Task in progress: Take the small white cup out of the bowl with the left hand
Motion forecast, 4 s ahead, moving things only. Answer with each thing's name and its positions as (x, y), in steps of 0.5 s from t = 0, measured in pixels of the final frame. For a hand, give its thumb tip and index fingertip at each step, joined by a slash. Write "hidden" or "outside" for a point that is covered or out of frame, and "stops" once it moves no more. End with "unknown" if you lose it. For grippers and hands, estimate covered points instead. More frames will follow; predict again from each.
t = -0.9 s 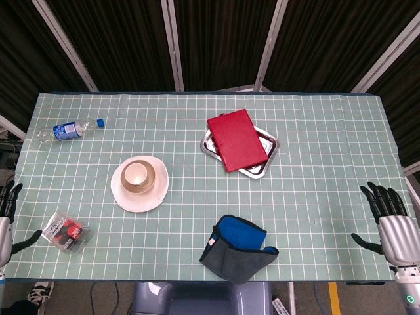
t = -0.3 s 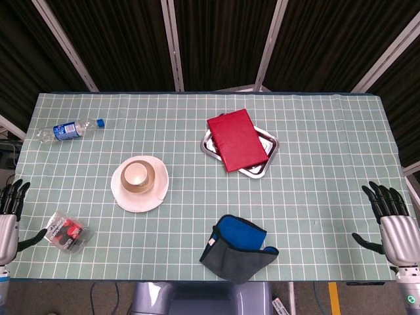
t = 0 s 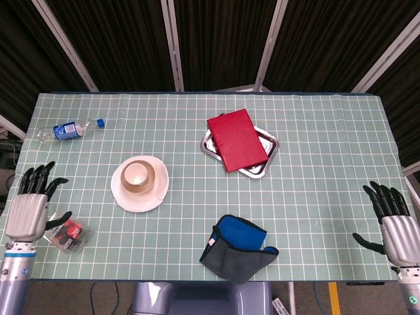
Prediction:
small white cup: (136, 175) (136, 175) (136, 175) (138, 172) (114, 158) (77, 170) (78, 175) (79, 168) (77, 167)
left robot hand: (71, 213)/(68, 180) (110, 192)/(111, 176) (127, 188)/(129, 177) (133, 188)/(134, 181) (110, 176)/(110, 171) (75, 184)/(75, 180) (77, 188)/(76, 184) (77, 188)/(75, 164) (73, 190)/(66, 157)
right robot hand: (353, 234)/(364, 186) (356, 233)/(369, 184) (360, 231)/(375, 182) (362, 230)/(377, 182) (360, 231)/(376, 182) stops

